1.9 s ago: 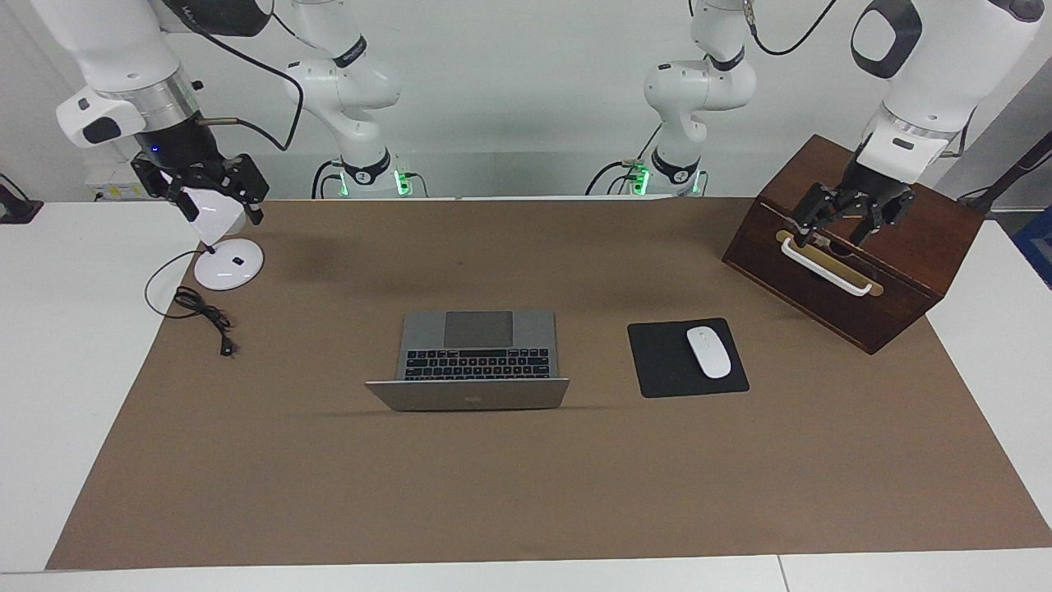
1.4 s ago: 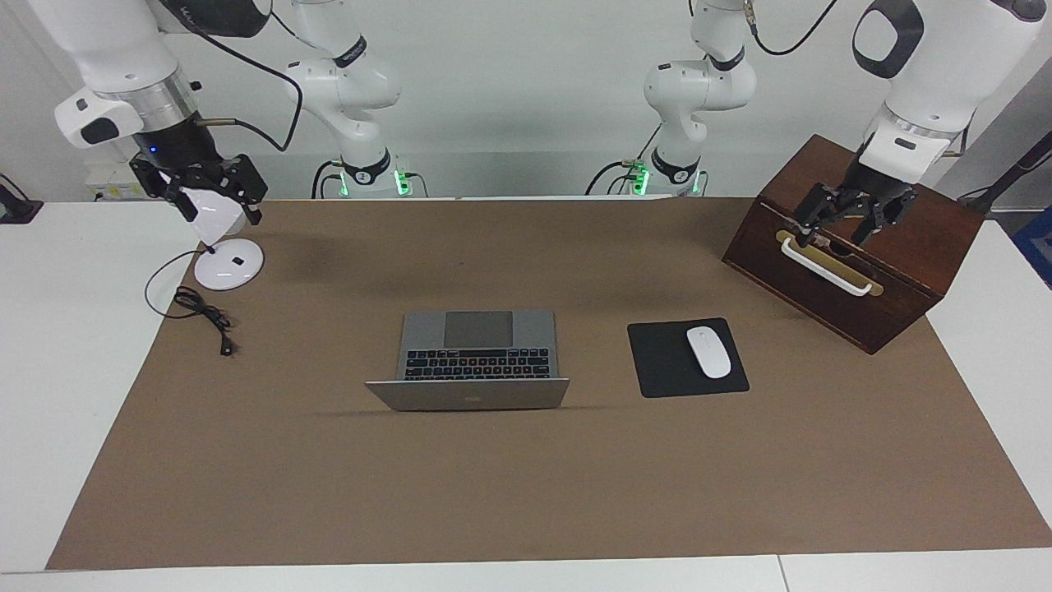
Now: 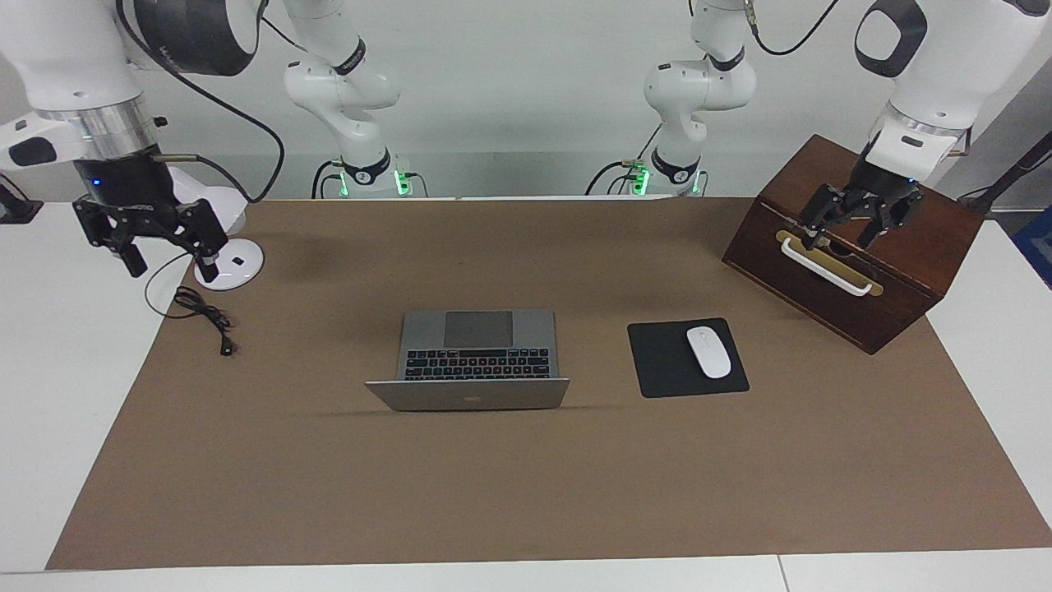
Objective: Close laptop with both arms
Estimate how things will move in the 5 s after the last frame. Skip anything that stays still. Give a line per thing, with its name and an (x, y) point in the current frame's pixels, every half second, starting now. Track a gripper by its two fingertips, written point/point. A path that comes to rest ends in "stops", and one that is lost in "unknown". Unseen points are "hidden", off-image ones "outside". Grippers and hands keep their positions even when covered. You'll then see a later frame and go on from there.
robot's left gripper: (812, 244)/(863, 242) (817, 245)/(867, 242) (816, 246)/(866, 243) (833, 257)/(855, 255) (844, 261)/(844, 261) (787, 286)/(788, 286) (704, 291)/(704, 291) (630, 298)/(631, 298) (588, 314)/(588, 314) (563, 320)/(563, 321) (539, 324)/(539, 324)
robot's right gripper: (141, 275)/(208, 280) (115, 319)/(190, 323) (113, 361)/(192, 363) (136, 417)/(199, 416) (245, 489)/(252, 488) (381, 480)/(382, 480) (463, 453)/(464, 453) (468, 449)/(469, 449) (484, 429)/(484, 429) (480, 414)/(481, 414) (484, 385)/(485, 385)

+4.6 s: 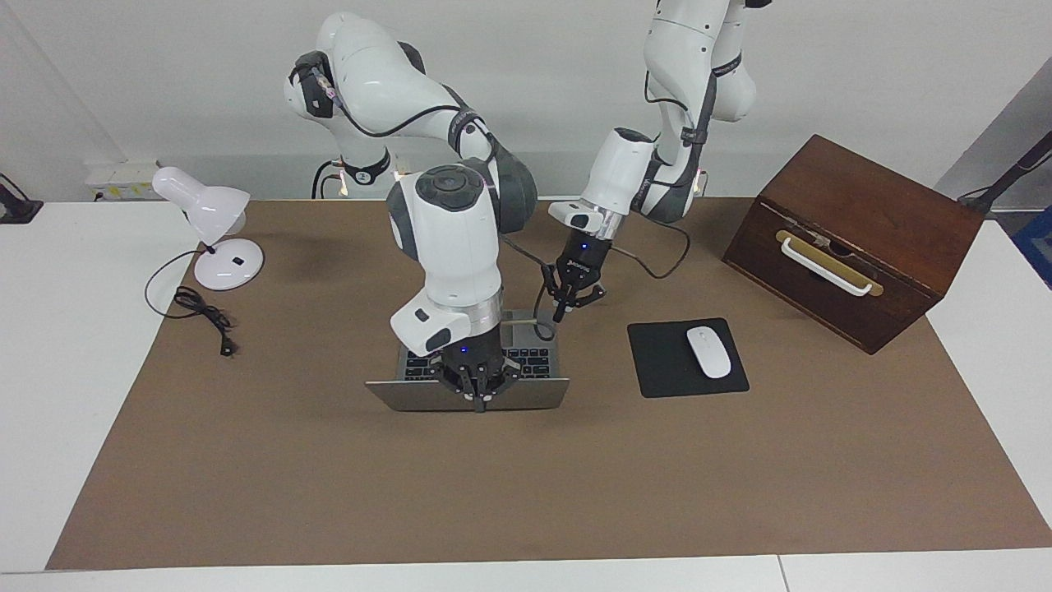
robot's right gripper: (479, 409)/(480, 409) (484, 382)/(484, 382) (481, 378)/(482, 378) (475, 369)/(476, 369) (468, 359)/(468, 359) (467, 357)/(468, 357) (459, 353)/(459, 353) (456, 343)/(457, 343) (452, 335)/(452, 335) (449, 329)/(450, 329) (447, 323)/(447, 323)

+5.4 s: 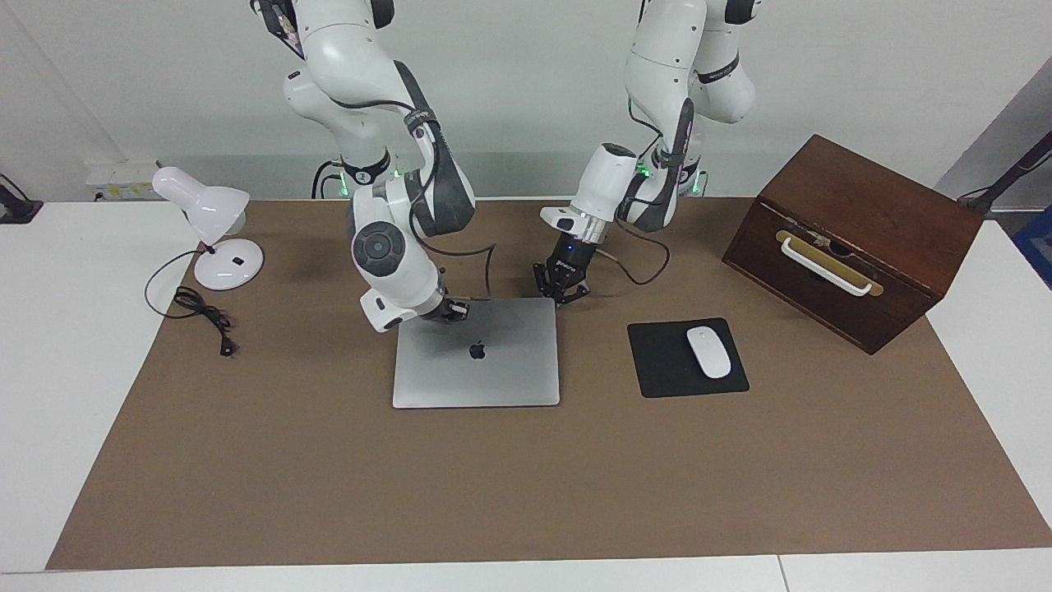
robot's left gripper: (545, 316)/(545, 317) (545, 317)/(545, 317) (545, 317)/(545, 317) (545, 317)/(545, 317) (546, 317)/(546, 318) (569, 309)/(569, 309) (601, 282)/(601, 282) (655, 259)/(656, 260) (713, 240)/(744, 246) (777, 231)/(828, 233) (805, 214)/(859, 215)
robot's right gripper: (445, 320)/(446, 320) (445, 318)/(446, 318) (445, 318)/(445, 319) (419, 342)/(419, 342) (351, 379)/(351, 379) (262, 373)/(288, 372) (172, 293)/(242, 295) (164, 278)/(236, 279) (174, 280)/(244, 279) (193, 269)/(256, 268) (180, 237)/(244, 235)

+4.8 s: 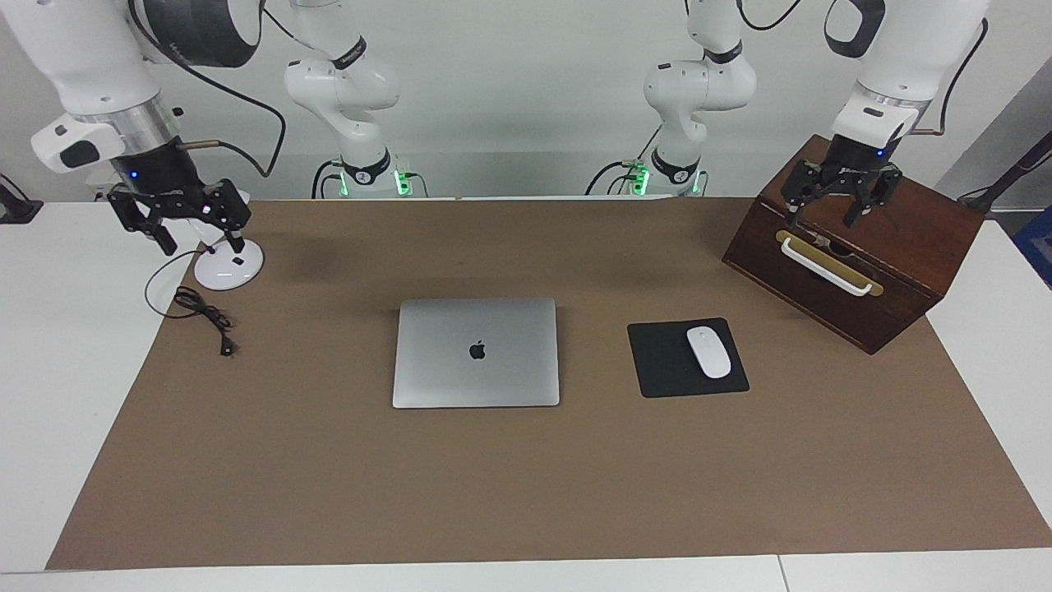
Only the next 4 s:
robot's right gripper: (175, 252)/(238, 250) (190, 213)/(254, 211) (197, 210)/(260, 208) (201, 211)/(262, 210) (219, 204)/(277, 202) (219, 201)/(277, 200) (218, 199)/(276, 199) (205, 197)/(264, 199) (206, 197)/(265, 199)

